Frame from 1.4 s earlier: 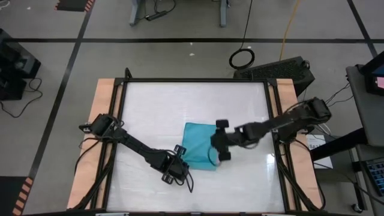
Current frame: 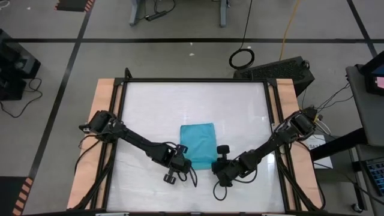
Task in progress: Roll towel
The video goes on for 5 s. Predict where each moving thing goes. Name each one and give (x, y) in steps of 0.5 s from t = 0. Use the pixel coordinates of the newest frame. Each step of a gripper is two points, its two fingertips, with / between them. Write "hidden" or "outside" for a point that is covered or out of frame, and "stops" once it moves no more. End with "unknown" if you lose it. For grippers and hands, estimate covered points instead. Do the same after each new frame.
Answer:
robot's left gripper: (183, 167)/(183, 167) (185, 170)/(185, 170) (182, 170)/(182, 170) (184, 166)/(184, 166) (184, 166)/(184, 166) (184, 165)/(185, 165) (184, 164)/(185, 165) (185, 164)/(185, 165) (185, 164)/(185, 164) (185, 163)/(185, 163) (186, 159)/(186, 159)
robot's right gripper: (215, 164)/(215, 164) (217, 170)/(217, 170) (216, 172)/(216, 172) (219, 169)/(219, 169) (220, 171)/(220, 170) (221, 173)/(221, 170) (222, 178)/(221, 172) (217, 180)/(215, 175) (213, 177)/(211, 171) (217, 166)/(216, 161) (217, 169)/(216, 164)

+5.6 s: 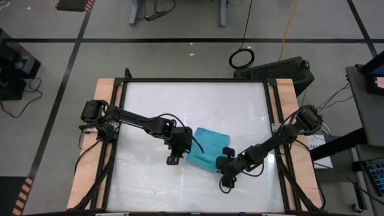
teal towel: (208, 150) (211, 152) (211, 152) (211, 152) (212, 153) (210, 156) (207, 159) (206, 159) (205, 159) stops
robot's left gripper: (184, 153)/(183, 158) (188, 157)/(184, 163) (193, 163)/(188, 169) (192, 157)/(188, 162) (194, 160)/(191, 164) (190, 167)/(190, 167) (187, 168)/(186, 168) (183, 171)/(183, 171) stops
robot's right gripper: (219, 171)/(219, 170) (220, 173)/(220, 173) (220, 173)/(220, 173) (220, 173)/(220, 173) (220, 173)/(220, 173) (222, 178)/(222, 177) (223, 179)/(223, 179) (226, 179)/(227, 176) (229, 186)/(227, 179) (221, 187)/(218, 180) (220, 182)/(217, 175)

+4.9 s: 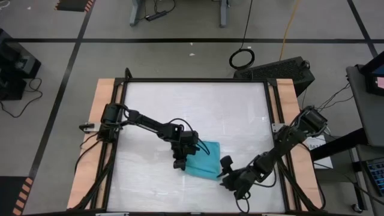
robot's left gripper: (182, 169)/(182, 169) (182, 169)/(182, 169) (182, 169)/(182, 169) (182, 170)/(182, 170) (180, 171)/(180, 172) (180, 170)/(180, 171) (178, 160)/(177, 167) (186, 168)/(181, 176) (183, 165)/(179, 172) (184, 163)/(183, 165) (182, 169)/(181, 170)
robot's right gripper: (220, 184)/(217, 177) (219, 179)/(216, 173) (217, 185)/(214, 179) (216, 182)/(213, 175) (214, 174)/(211, 168) (212, 170)/(212, 168) (213, 172)/(213, 172) stops

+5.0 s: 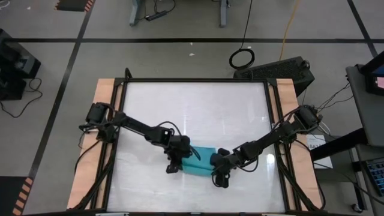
teal towel: (199, 161) (198, 158) (197, 158) (197, 157) stops
robot's left gripper: (182, 169)/(181, 170) (182, 164)/(182, 164) (180, 164)/(180, 164) (181, 161)/(181, 162) (180, 162)/(181, 162) (183, 160)/(183, 163) (184, 148)/(182, 157) (185, 158)/(180, 166) (180, 155)/(176, 163) (181, 160)/(181, 160) (181, 158)/(181, 159)
robot's right gripper: (213, 174)/(213, 174) (212, 173)/(213, 169) (217, 177)/(215, 170) (213, 176)/(211, 170) (211, 165)/(209, 159) (211, 163)/(210, 160) (210, 163)/(210, 163) stops

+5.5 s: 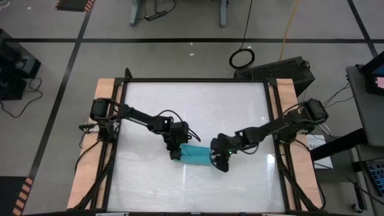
teal towel: (196, 155) (195, 155) (195, 154) (194, 154) (193, 153) (192, 153) (192, 151) stops
robot's left gripper: (178, 159)/(178, 160) (179, 159)/(179, 159) (179, 158)/(179, 159) (179, 159)/(179, 159) (179, 159)/(179, 159) (179, 159)/(179, 159) (179, 158)/(179, 161) (178, 146)/(177, 151) (180, 153)/(178, 158) (181, 156)/(176, 166) (176, 151)/(172, 161)
robot's right gripper: (211, 162)/(212, 156) (214, 167)/(212, 161) (211, 168)/(209, 162) (210, 166)/(208, 161) (208, 163)/(207, 157) (206, 159)/(206, 157) (206, 157)/(206, 157) stops

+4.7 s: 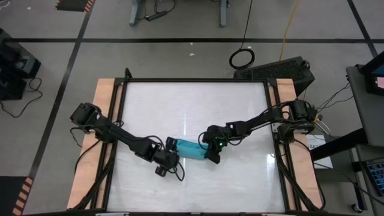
robot's left gripper: (179, 153)/(175, 163) (176, 149)/(174, 158) (180, 151)/(177, 159) (180, 144)/(177, 155) (179, 149)/(177, 153) (176, 155)/(176, 156) (172, 156)/(172, 157) (172, 156)/(172, 157) (172, 155)/(172, 155) (172, 151)/(173, 154) (167, 142)/(167, 148)
robot's right gripper: (204, 157)/(204, 157) (204, 157)/(204, 157) (204, 158)/(204, 158) (204, 158)/(204, 158) (204, 158)/(204, 158) (205, 159)/(205, 159) (203, 153)/(203, 150) (201, 161)/(199, 157) (200, 159)/(199, 156) (201, 156)/(201, 154) (201, 153)/(201, 147)

